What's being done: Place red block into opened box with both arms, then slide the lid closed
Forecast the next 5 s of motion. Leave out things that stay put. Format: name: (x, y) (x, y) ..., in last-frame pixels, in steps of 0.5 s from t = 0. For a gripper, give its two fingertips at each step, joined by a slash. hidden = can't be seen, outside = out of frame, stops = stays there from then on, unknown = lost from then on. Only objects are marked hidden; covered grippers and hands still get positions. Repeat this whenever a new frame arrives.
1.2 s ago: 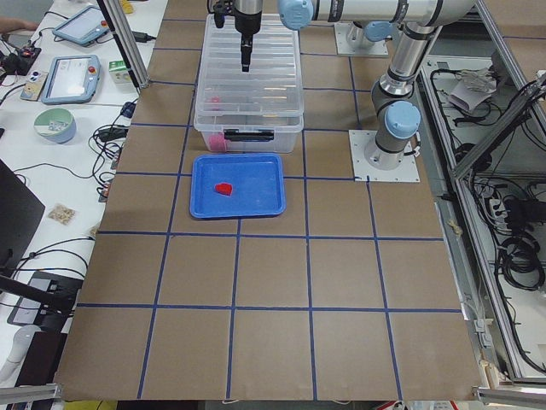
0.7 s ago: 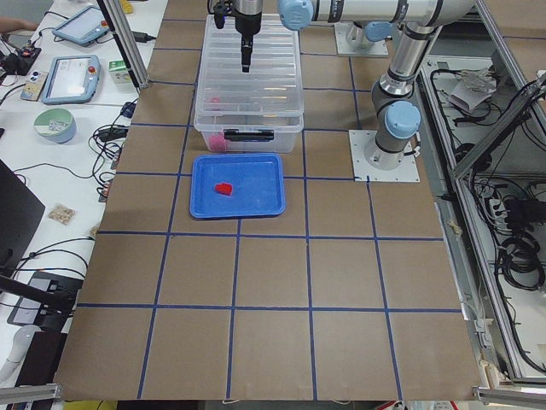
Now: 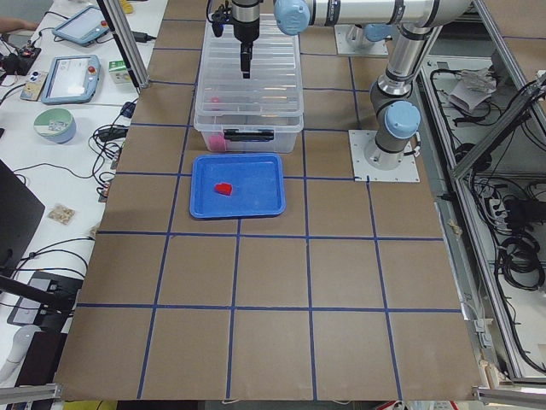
red block: (224, 189) (224, 189) (224, 189) (224, 189) (224, 189) (224, 189) (223, 168) (227, 131) (239, 117) (250, 113) (255, 120)
clear ribbed box lid: (251, 65) (251, 59) (251, 53) (252, 46) (252, 43) (252, 39) stops
robot's left gripper: (247, 79)/(249, 61) (239, 112)/(242, 92) (229, 153)/(234, 132) (222, 178)/(230, 158) (223, 196)/(231, 177) (227, 197)/(233, 183) (224, 181)/(227, 174) (231, 120)/(234, 113) (246, 104)/(248, 97) (257, 119)/(258, 113) (263, 126)/(263, 120)
robot's right gripper: (259, 5)/outside (257, 22)/(258, 9) (256, 18)/(257, 5) (256, 7)/outside (258, 1)/outside outside outside outside stops

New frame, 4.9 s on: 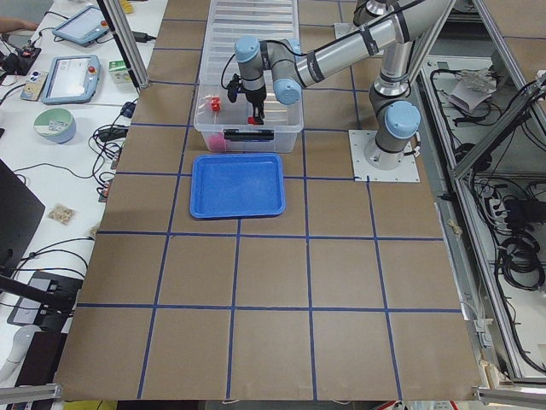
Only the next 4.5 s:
clear ribbed box lid: (252, 37) (252, 37) (252, 37) (252, 37) (252, 37) (252, 37) (252, 38) (252, 46) (251, 62) (250, 66)
robot's left gripper: (262, 125)/(262, 119) (261, 131)/(262, 125) (252, 129)/(253, 114) (247, 98)/(249, 80) (250, 72)/(253, 55) stops
robot's right gripper: outside outside outside outside outside outside outside (264, 4)/outside (264, 14)/(262, 4) (263, 15)/(261, 4)

